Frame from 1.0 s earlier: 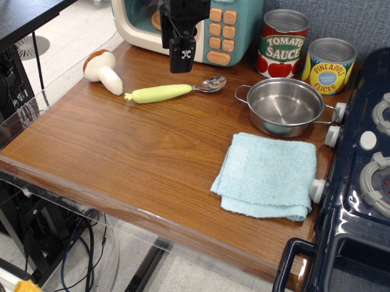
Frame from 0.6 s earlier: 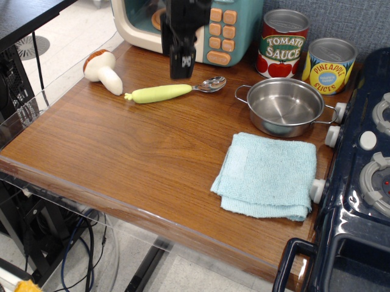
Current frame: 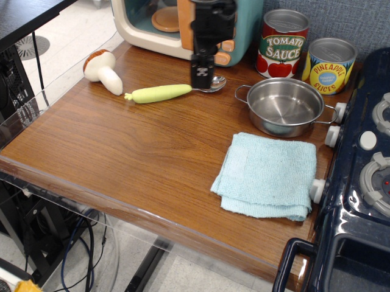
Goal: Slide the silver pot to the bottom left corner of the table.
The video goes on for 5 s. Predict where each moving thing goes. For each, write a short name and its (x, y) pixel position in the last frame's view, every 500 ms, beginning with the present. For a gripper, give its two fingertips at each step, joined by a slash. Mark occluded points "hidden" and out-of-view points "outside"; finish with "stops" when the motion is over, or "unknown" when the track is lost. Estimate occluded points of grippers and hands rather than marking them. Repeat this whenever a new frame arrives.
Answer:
silver pot: (285, 107) (285, 107) (285, 107) (285, 107) (285, 108) (286, 108) (288, 106) (259, 91) (209, 68) (128, 81) (106, 99)
black robot gripper: (202, 88)/(200, 63) (232, 87)/(244, 63) (247, 108)/(268, 86) (250, 130)/(274, 108) (256, 141)/(274, 125) (261, 138)/(270, 128) (264, 132)/(271, 124) (243, 118)/(248, 110) (206, 100)/(207, 91) (140, 113)/(136, 105) (123, 128)/(117, 119)

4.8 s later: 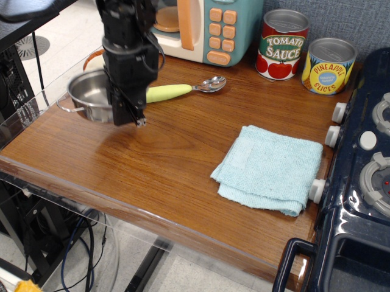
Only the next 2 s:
silver pot: (105, 96) (106, 105) (108, 112) stops
black robot gripper: (124, 125)/(118, 116) (122, 133)/(116, 124) (124, 136)/(113, 123) (132, 120)/(121, 100) (139, 103)/(129, 76)

